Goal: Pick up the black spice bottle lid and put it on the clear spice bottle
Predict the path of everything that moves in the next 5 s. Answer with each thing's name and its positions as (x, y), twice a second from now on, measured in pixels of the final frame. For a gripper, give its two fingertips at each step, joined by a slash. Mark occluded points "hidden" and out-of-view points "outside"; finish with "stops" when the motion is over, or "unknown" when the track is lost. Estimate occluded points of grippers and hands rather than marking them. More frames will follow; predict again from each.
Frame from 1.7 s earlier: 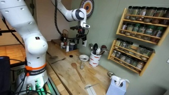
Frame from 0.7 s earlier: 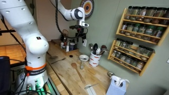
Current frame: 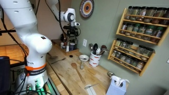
gripper: (76, 39)/(70, 38) (74, 43)/(67, 43) (72, 46)/(66, 46) (72, 46)/(66, 46) (72, 49)/(65, 49) (73, 52)/(66, 52) (73, 53)/(68, 53) (74, 55)/(68, 55) (74, 56)/(68, 55) (74, 56)/(69, 56) (73, 56)/(70, 56)

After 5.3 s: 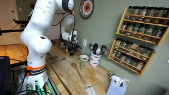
black spice bottle lid: (72, 54) (72, 52) (75, 52) (76, 52) (77, 52) (79, 55) (80, 58) (81, 60) (82, 60) stops
gripper: (74, 54)/(70, 54) (74, 53)/(70, 52) (77, 53)/(73, 52) (78, 53)/(74, 52) (80, 53)/(76, 52) (82, 56)/(78, 55) (82, 60)/(79, 58) (84, 60)/(80, 59) (85, 61)/(81, 60) stops

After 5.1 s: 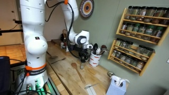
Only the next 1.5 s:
gripper: (85, 62)/(82, 61) (86, 62)/(80, 60) (86, 60)/(81, 57) (85, 57)/(79, 53)

